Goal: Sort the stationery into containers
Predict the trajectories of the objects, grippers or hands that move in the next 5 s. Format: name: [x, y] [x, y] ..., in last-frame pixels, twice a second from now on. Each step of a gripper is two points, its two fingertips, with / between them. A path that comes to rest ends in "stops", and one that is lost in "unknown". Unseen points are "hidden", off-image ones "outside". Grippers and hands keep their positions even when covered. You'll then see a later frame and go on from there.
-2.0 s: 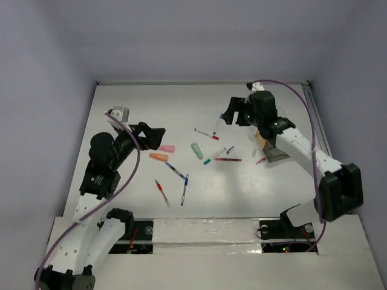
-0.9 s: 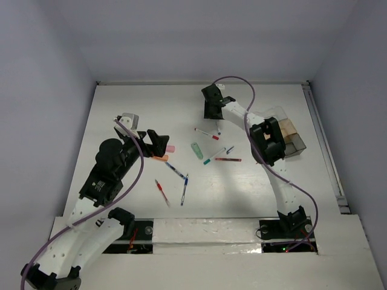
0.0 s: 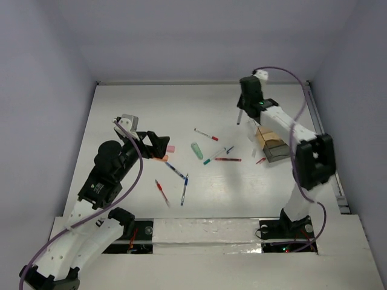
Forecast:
white marker with blue cap: [241, 114] [267, 119] [276, 129] [274, 137] hidden [274, 137] [274, 137] [274, 137] [274, 137] [274, 137] hidden
white marker with red cap: [206, 134] [206, 134] [206, 134] [206, 134] [207, 134] [214, 130] [238, 118] [259, 114] [265, 122] [270, 130] hidden
robot's left gripper: [146, 132]/[168, 137] [154, 135]/[175, 143] [157, 136]/[178, 144] [157, 136]/[178, 143] [151, 135]/[173, 138] [146, 136]/[169, 136] stops
robot's right gripper: [245, 101]/[245, 101] [292, 122]/[292, 122] [288, 120]/[288, 120] [277, 111]/[286, 119] [203, 122]/[215, 116] [207, 130]/[208, 130] [217, 123]/[217, 123] [272, 117]/[272, 117] [284, 122]/[284, 122] [277, 120]/[285, 129] [236, 126]/[247, 127]

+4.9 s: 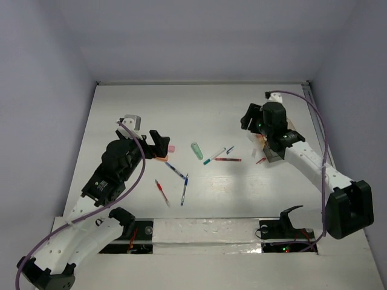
white marker with teal cap: [215, 156] [215, 156] [215, 156] [213, 154] [211, 152] [240, 134] [278, 116] [279, 127] [275, 133] hidden hidden
robot's left gripper: [146, 135]/[168, 137] [133, 133]/[157, 131] [132, 132]/[156, 130] [134, 132]/[158, 131] [134, 132]/[158, 132] [135, 132]/[158, 133] [136, 133]/[160, 134] [137, 133]/[160, 134] [137, 133]/[160, 134] [132, 133]/[156, 132] [129, 132]/[153, 131]
robot's right gripper: [243, 119]/[255, 121] [211, 146]/[220, 143] [211, 149]/[220, 149] [212, 156]/[219, 156] [208, 148]/[214, 149] [210, 142]/[210, 142] [288, 109]/[288, 109] [287, 122]/[287, 122] [278, 120]/[284, 127] [214, 110]/[223, 108] [194, 152]/[206, 144]

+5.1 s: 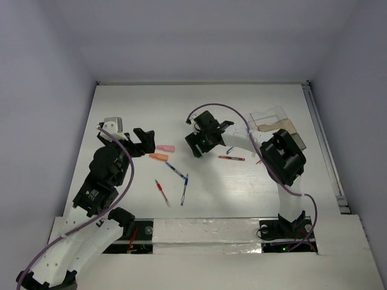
green highlighter: [197, 151] [204, 145] hidden hidden [278, 154] [279, 154] [279, 154] [279, 155] [279, 155] hidden hidden
pink highlighter: [166, 148] [166, 148] [166, 148] [166, 148] [166, 148] [166, 148] [166, 148] [166, 147] [166, 145] [187, 136] hidden
robot's left gripper: [129, 132]/[153, 131] [128, 133]/[152, 133] [137, 136]/[160, 140] [139, 136]/[161, 141] [139, 136]/[161, 141] [129, 134]/[153, 134] [120, 133]/[144, 129] [120, 133]/[144, 129] [121, 133]/[145, 129] [122, 133]/[146, 130] [131, 134]/[154, 134]
robot's right gripper: [194, 156]/[205, 148] [205, 145]/[209, 144] [281, 134]/[284, 137] [283, 147]/[285, 150] [276, 139]/[285, 150] [188, 135]/[198, 130] [175, 153]/[184, 142] [170, 155]/[176, 144] [164, 151]/[170, 141] [173, 141]/[176, 138] [265, 114]/[269, 117]

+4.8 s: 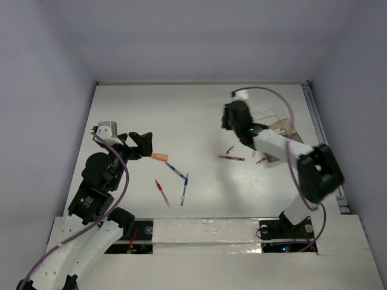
orange highlighter: [158, 156] [158, 156] [158, 156] [158, 156] [158, 156] [158, 156] [186, 136] hidden hidden hidden hidden
robot's left gripper: [127, 133]/[151, 132] [134, 134]/[158, 137] [135, 135]/[159, 137] [134, 134]/[158, 136] [110, 135]/[134, 128] [106, 135]/[131, 127] [108, 135]/[132, 128] [123, 134]/[147, 133] [132, 135]/[155, 138] [132, 135]/[156, 138] [130, 135]/[154, 135]
robot's right gripper: [223, 119]/[227, 119] [280, 137]/[283, 141] [280, 143]/[284, 148] [256, 127]/[267, 133] [165, 151]/[173, 139] [157, 163]/[162, 151] [160, 138]/[163, 136] [264, 107]/[267, 109] [289, 135]/[291, 138] [282, 134]/[292, 146] [223, 119]/[237, 118]

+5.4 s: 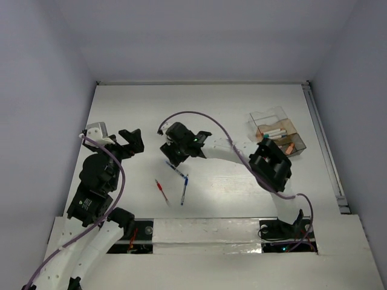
dark blue gel pen: [176, 170] [174, 167] [176, 140] [178, 117] [174, 126] [173, 130] [171, 131] [165, 134] [163, 137] stops
clear ballpoint pen with blue grip: [184, 190] [187, 191] [191, 195] stops
robot's left gripper: [115, 134]/[139, 129] [111, 134]/[135, 128] [127, 131]/[146, 129] [162, 130]/[174, 133] [171, 133]/[179, 136] [174, 134]/[178, 135] [175, 134]/[176, 134] [164, 134]/[165, 135] [165, 140]/[167, 141] stops
robot's right gripper: [172, 161]/[180, 154] [172, 165]/[172, 165] [178, 134]/[178, 134] [175, 113]/[175, 113] [172, 121]/[172, 121] [170, 125]/[170, 125] [171, 125]/[171, 125] [214, 119]/[220, 119] [241, 142]/[247, 142] [245, 139]/[252, 138] [247, 137]/[252, 137]

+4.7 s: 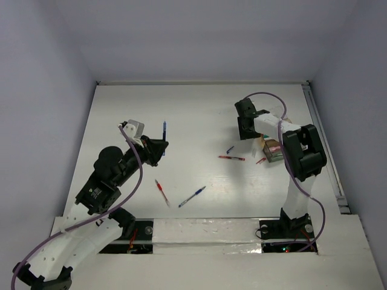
dark blue gel pen: [164, 138] [164, 137] [160, 135] [149, 131] [144, 130] [144, 130] [143, 130] [144, 130] [143, 130] [145, 130] [154, 132]
robot's left gripper: [166, 141]/[167, 141] [166, 141]/[168, 141] [163, 139]/[165, 139] [147, 132]/[149, 132] [146, 132]/[147, 132] [145, 132]/[147, 132] [145, 132]/[147, 132] [146, 132]/[147, 132] [145, 132]/[147, 132] [145, 132]/[147, 132] [153, 134]/[154, 134]
robot's right gripper: [247, 138]/[254, 137] [245, 137]/[248, 137] [228, 130]/[229, 129] [189, 147]/[190, 146] [191, 152]/[198, 144] [182, 157]/[191, 153] [182, 153]/[192, 150] [182, 144]/[193, 141] [184, 141]/[191, 139] [190, 138]/[192, 138] [191, 138]/[191, 138]

